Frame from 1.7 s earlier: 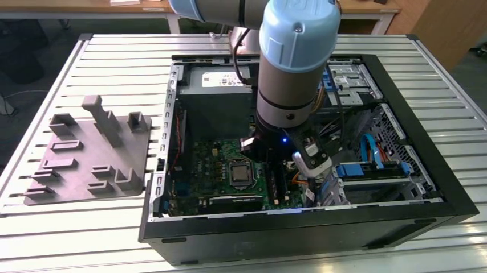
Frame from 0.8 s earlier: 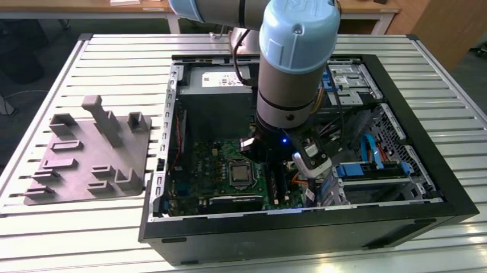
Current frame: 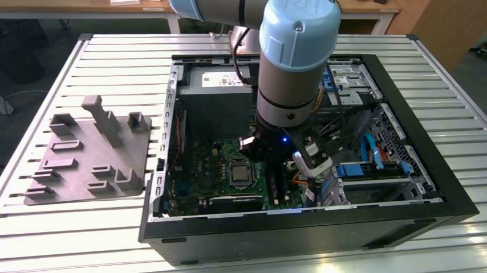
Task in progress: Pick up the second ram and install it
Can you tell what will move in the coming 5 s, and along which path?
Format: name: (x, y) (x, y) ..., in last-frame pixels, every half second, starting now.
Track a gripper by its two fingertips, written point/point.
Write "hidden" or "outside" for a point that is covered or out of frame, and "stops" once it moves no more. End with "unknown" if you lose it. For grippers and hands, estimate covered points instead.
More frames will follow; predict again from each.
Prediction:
gripper: (279, 168)/(270, 169) (280, 164)/(271, 165) (279, 160)/(274, 161) (277, 157)/(277, 157) (277, 157)/(277, 157) (277, 157)/(277, 157) (277, 157)/(277, 157) (276, 154)/(276, 154) (274, 149)/(273, 149) stops

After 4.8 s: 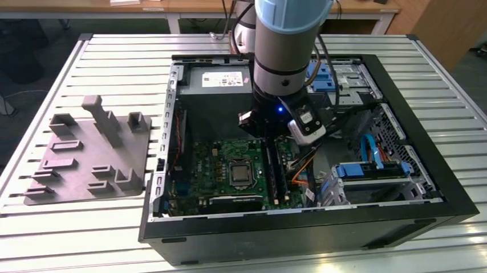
gripper: (272, 146)/(271, 146) (272, 147)/(271, 147) (272, 147)/(271, 147) (272, 148)/(272, 148) (272, 148)/(272, 148) (271, 147)/(271, 147) (272, 143)/(272, 143) (273, 147)/(273, 147) (274, 156)/(274, 156) (276, 163)/(275, 163) (276, 166)/(276, 166)

